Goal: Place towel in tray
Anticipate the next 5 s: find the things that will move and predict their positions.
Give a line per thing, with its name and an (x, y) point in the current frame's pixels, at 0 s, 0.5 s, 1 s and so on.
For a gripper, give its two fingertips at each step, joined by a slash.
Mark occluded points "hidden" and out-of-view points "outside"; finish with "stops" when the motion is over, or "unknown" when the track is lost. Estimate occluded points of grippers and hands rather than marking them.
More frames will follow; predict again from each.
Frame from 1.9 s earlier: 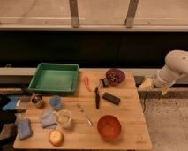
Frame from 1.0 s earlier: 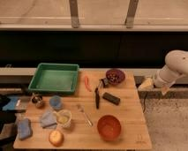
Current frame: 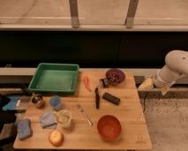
robot's right gripper: (142, 89)/(163, 93) (138, 88)/(159, 90) (117, 84)/(136, 82) (110, 84)/(129, 81) (110, 84)/(129, 81) (98, 88)/(115, 81) (73, 96)/(89, 84) (63, 103)/(77, 88) (65, 105)/(80, 91) (63, 106)/(78, 92) (53, 106)/(66, 91)

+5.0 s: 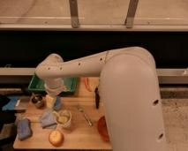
robot's right gripper: (53, 106)/(66, 91) (52, 107)/(65, 91) (47, 111)/(60, 95) (42, 118)/(55, 101) (41, 119)/(54, 102) (37, 122)/(49, 104) (34, 125)/(46, 107) (36, 127)/(48, 109) (36, 128)/(48, 111) (36, 128)/(49, 111) (38, 131)/(51, 114)

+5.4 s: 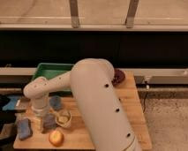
light blue towel: (48, 121) (47, 125) (47, 125) (53, 113) (59, 102) (66, 91) (71, 84) (70, 83) (67, 81) (64, 80) (61, 79)
robot's right gripper: (41, 129)/(50, 118) (45, 124)/(47, 122) (45, 122)/(46, 121) (46, 114)/(47, 113) (55, 98)/(56, 97) (66, 86)/(67, 86) (72, 80)/(73, 79) (74, 81)/(75, 80) (71, 78)/(72, 77) (62, 74)/(63, 74) (59, 75)/(62, 72)

